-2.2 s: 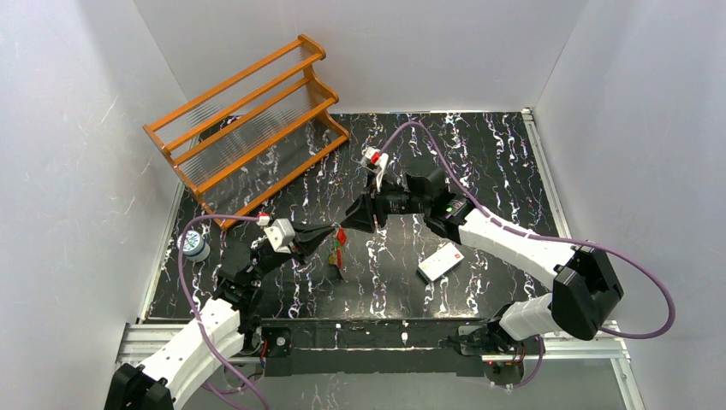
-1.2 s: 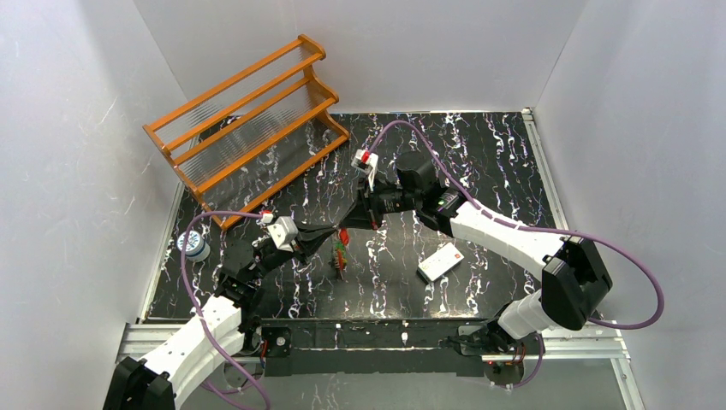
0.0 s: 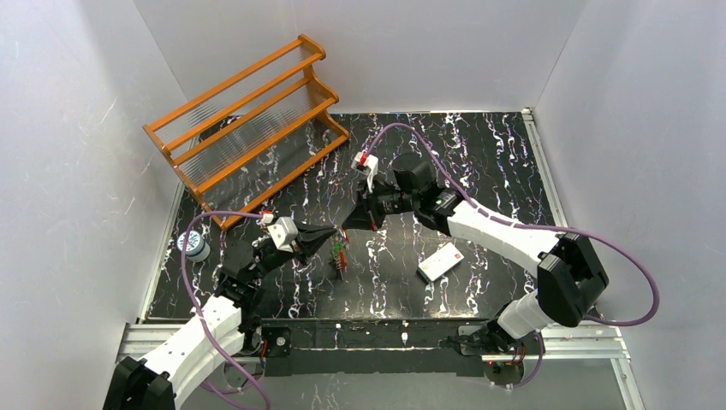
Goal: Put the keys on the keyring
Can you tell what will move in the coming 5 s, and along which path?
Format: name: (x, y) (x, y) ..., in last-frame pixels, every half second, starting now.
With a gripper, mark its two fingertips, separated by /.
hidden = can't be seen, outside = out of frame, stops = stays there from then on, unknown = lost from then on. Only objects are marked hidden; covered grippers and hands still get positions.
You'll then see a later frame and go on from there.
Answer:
robot's left gripper: (335, 226)/(336, 228) (336, 228)/(337, 229) (336, 228)/(337, 230) (336, 228)/(337, 230) (337, 229)/(338, 231) (338, 231)/(339, 233) (338, 230)/(339, 233) (331, 213)/(339, 228) (331, 232)/(336, 245) (338, 241)/(339, 246) (340, 241)/(340, 243)
robot's right gripper: (342, 224)/(342, 224) (340, 231)/(340, 231) (344, 237)/(348, 227) (346, 239)/(347, 226) (343, 235)/(342, 226) (340, 237)/(340, 232) (338, 233)/(338, 233) (342, 229)/(342, 229) (339, 242)/(339, 242) stops

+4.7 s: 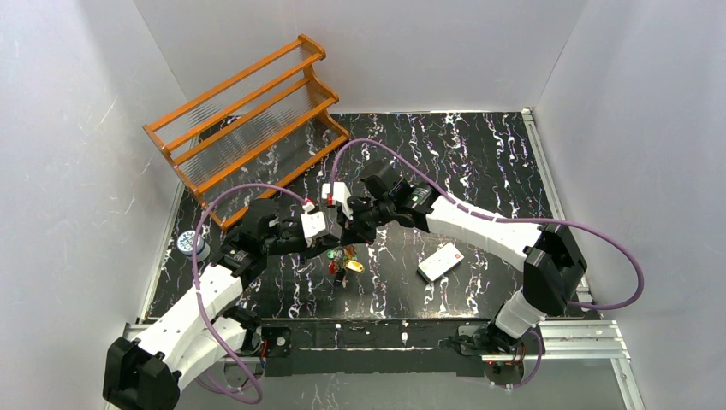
robot's left gripper: (339, 241)/(340, 244) (339, 240)/(339, 242) (337, 235)/(338, 237) (338, 228)/(339, 230) (339, 230)/(340, 232) (340, 230)/(340, 232) (340, 230)/(340, 232) (340, 230)/(340, 231) (340, 230)/(340, 231) (337, 225)/(342, 236) (331, 219)/(338, 235)
robot's right gripper: (340, 243)/(340, 243) (338, 244)/(339, 237) (347, 227)/(350, 215) (350, 230)/(349, 220) (345, 236)/(344, 227) (344, 236)/(344, 232) (350, 248)/(349, 235) (346, 234)/(346, 220) (342, 232)/(342, 232) stops

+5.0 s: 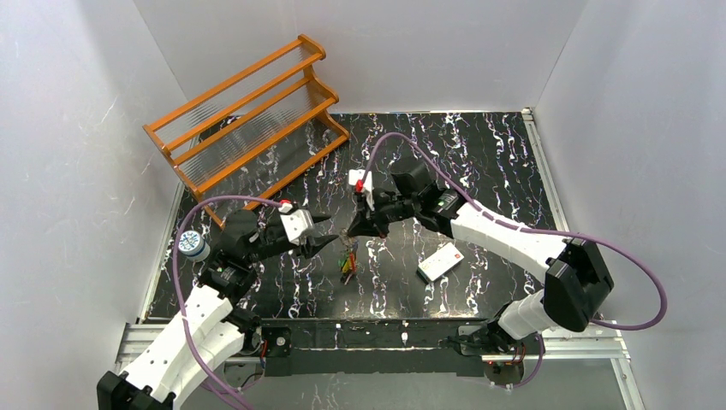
robot's left gripper: (332, 217)/(339, 234) (332, 244)/(334, 251) (336, 244)/(337, 248) (335, 242)/(335, 244) (336, 236)/(337, 238) stops
robot's right gripper: (347, 233)/(347, 233) (340, 246)/(340, 246) (338, 248)/(338, 248) (337, 245)/(337, 240) (345, 232)/(346, 223) (346, 238)/(345, 227) (350, 238)/(348, 226) (346, 235)/(345, 223) (346, 233)/(346, 233) (347, 239)/(347, 239) (352, 249)/(350, 225)

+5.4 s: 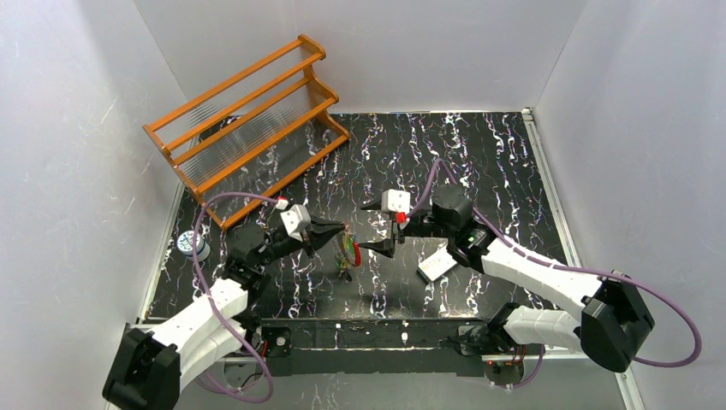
keyring with colourful tagged keys: (348, 253) (363, 203) (365, 210) (361, 223) (355, 236) stops
robot's left gripper: (343, 223)/(344, 225) (358, 173)/(359, 174) (357, 200)/(359, 201) (347, 217)/(349, 220) (333, 205)/(355, 227) (336, 199)/(358, 214) (277, 196)/(308, 201) (256, 216)/(289, 217) (257, 215)/(289, 218) (252, 210)/(285, 210) (252, 211)/(284, 210)
robot's right gripper: (357, 243)/(360, 209) (362, 237)/(369, 201) (361, 242)/(369, 206) (360, 244)/(366, 209) (359, 238)/(367, 206) (394, 195)/(414, 182) (436, 191)/(465, 187) (457, 209)/(488, 209) (469, 207)/(499, 211) (472, 206)/(502, 211) (474, 203)/(503, 208)

